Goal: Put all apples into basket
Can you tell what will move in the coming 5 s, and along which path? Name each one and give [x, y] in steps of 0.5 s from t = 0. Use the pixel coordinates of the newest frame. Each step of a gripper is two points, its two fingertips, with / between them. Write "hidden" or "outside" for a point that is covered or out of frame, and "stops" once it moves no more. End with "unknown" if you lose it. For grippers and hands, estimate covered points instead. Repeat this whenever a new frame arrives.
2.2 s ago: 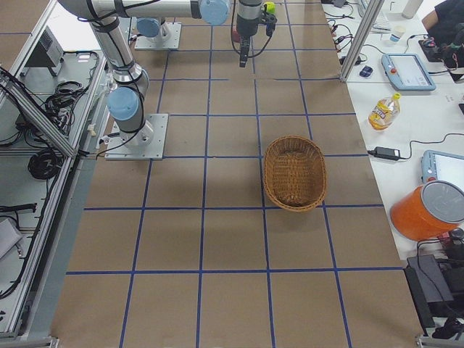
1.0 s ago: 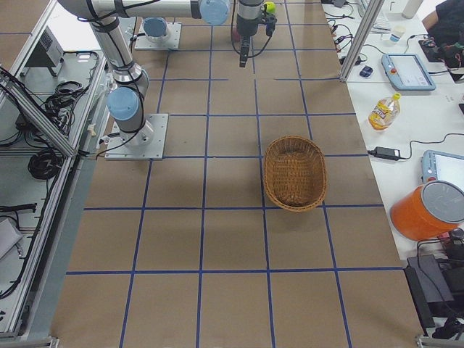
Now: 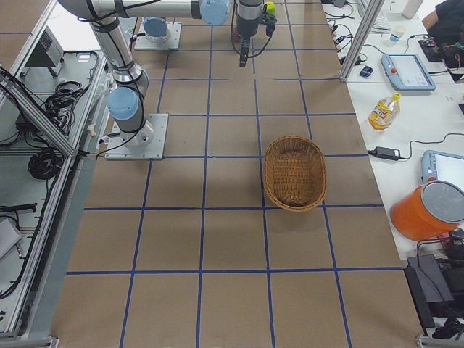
red apple: hidden hidden hidden [253, 72] [253, 72] [253, 72] [253, 72] [253, 72] [253, 72] [253, 72] [257, 82]
robot's left gripper: [237, 31]/[238, 38] [243, 37]/[247, 42] [252, 55]/[257, 60] [250, 65]/[255, 73] [261, 47]/[267, 54] [258, 5]/[260, 13] outside outside/[247, 2] [247, 4]/[248, 10] [245, 8]/[246, 13] [249, 5]/[249, 9]
robot's right gripper: [243, 52]/[242, 67] [243, 52]/[242, 67] [243, 52]/[242, 67] [243, 54]/[242, 68] [245, 55]/[244, 69] [255, 54]/[253, 68] [257, 54]/[256, 67] [256, 58]/[254, 71] [255, 61]/[254, 74] [255, 66]/[254, 78] [257, 65]/[256, 76]

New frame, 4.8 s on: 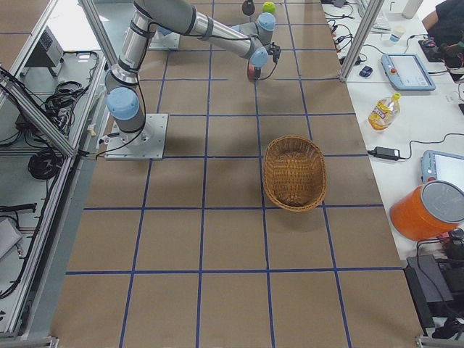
red apple: [253, 72] [263, 95] [273, 118] [280, 144] [285, 172] [289, 190] stops
dark purple apple: [248, 8] hidden hidden hidden hidden [262, 72] stops
robot's left gripper: [247, 4]/[248, 9] [251, 10]/[251, 14] [258, 32]/[260, 36] [259, 54]/[262, 60] [259, 63]/[261, 69] [263, 54]/[266, 63] [270, 16]/[272, 23] outside outside/[268, 1] [266, 2]/[267, 9] [266, 6]/[266, 12]
robot's right gripper: [256, 68]/[255, 78] [264, 64]/[263, 75] [280, 95]/[279, 107] [284, 154]/[286, 169] [291, 181]/[293, 197] [292, 182]/[295, 200] [295, 164]/[299, 182] [287, 97]/[289, 113] [270, 61]/[268, 74] [262, 57]/[259, 70] [262, 59]/[259, 71]

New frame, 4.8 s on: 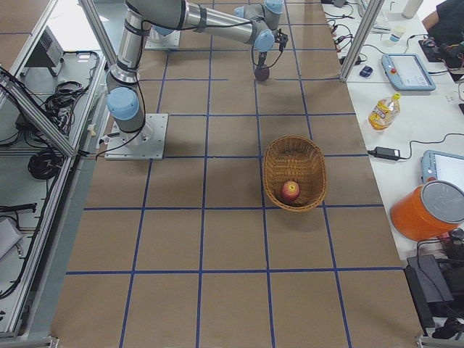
dark purple apple: [262, 72] [263, 72] [264, 72] [265, 71] [279, 92] [288, 114] [288, 140] [287, 165] [288, 169] stops
robot's left gripper: [265, 7]/[266, 13] [266, 4]/[266, 9] [261, 16]/[262, 21] [260, 28]/[263, 34] [262, 45]/[267, 51] [257, 65]/[262, 71] [260, 57]/[265, 65] [262, 19]/[265, 26] outside outside outside
robot's right gripper: [262, 57]/[259, 70] [263, 62]/[260, 75] [262, 67]/[260, 79] [267, 65]/[265, 76] [282, 70]/[278, 81] [291, 114]/[291, 128] [291, 152]/[292, 167] [288, 161]/[289, 176] [290, 156]/[291, 174] [287, 121]/[287, 138] [278, 72]/[275, 85]

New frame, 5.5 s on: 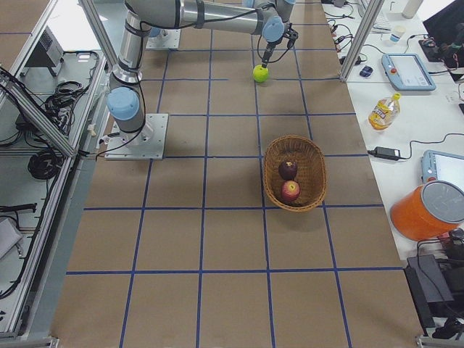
green apple: [260, 73] [260, 73] [260, 73] [260, 73] [262, 74] [270, 79] [279, 84] [287, 91] [288, 114] [290, 137] [288, 147]
robot's right gripper: [269, 56]/[264, 67] [264, 55]/[259, 66] [263, 61]/[259, 72] [263, 64]/[259, 74] [262, 66]/[258, 76] [262, 68]/[259, 78] [275, 69]/[271, 78] [290, 91]/[287, 102] [293, 119]/[292, 132] [292, 134]/[291, 149] [291, 140]/[290, 155]

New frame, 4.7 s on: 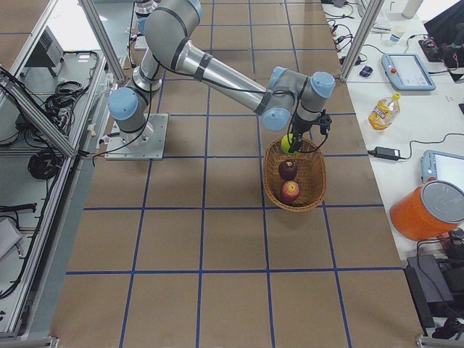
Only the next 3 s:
robot's right gripper: [291, 138]/[291, 152] [290, 141]/[289, 157] [288, 128]/[286, 145] [277, 85]/[274, 101] [258, 50]/[255, 64] [242, 51]/[239, 65] [241, 49]/[238, 63]

